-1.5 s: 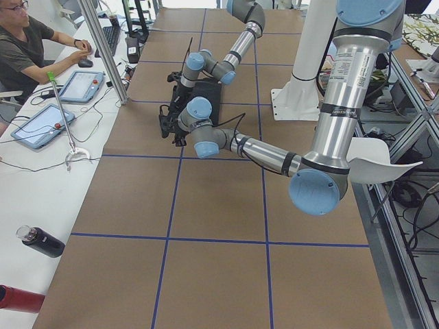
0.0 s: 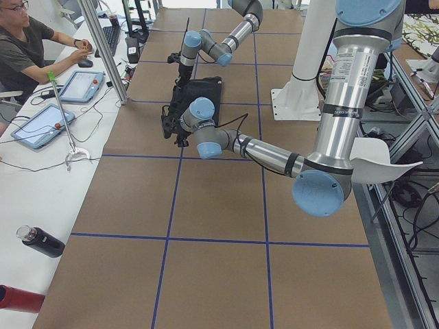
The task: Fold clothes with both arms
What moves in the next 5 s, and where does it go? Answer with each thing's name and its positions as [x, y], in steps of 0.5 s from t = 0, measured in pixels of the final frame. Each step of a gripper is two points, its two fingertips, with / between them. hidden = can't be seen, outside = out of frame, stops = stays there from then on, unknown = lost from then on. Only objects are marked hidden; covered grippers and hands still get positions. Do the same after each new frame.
robot's left gripper: [176, 143]/[174, 131] [176, 143]/[174, 132] [176, 143]/[174, 132] [176, 143]/[174, 132] [176, 143]/[174, 132] [176, 146]/[175, 134] [175, 163]/[177, 151] [179, 196]/[187, 178] [185, 222]/[196, 202] [196, 228]/[205, 207] [198, 220]/[204, 197]
robot's right gripper: [181, 91]/[181, 91] [187, 91]/[187, 91] [190, 92]/[190, 92] [177, 85]/[177, 85] [167, 73]/[167, 73] [177, 57]/[177, 57] [191, 38]/[191, 38] [206, 22]/[206, 22] [216, 14]/[216, 10] [220, 11]/[219, 5] [218, 9]/[218, 3]

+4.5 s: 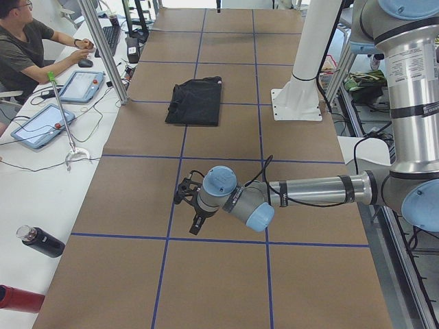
robot's left gripper: [196, 228]/[205, 207] [198, 220]/[204, 197] [202, 211]/[208, 188] [201, 207]/[207, 184] [202, 215]/[207, 191] [200, 214]/[206, 190] [199, 212]/[205, 189] [199, 213]/[205, 190] [197, 213]/[203, 189] stops

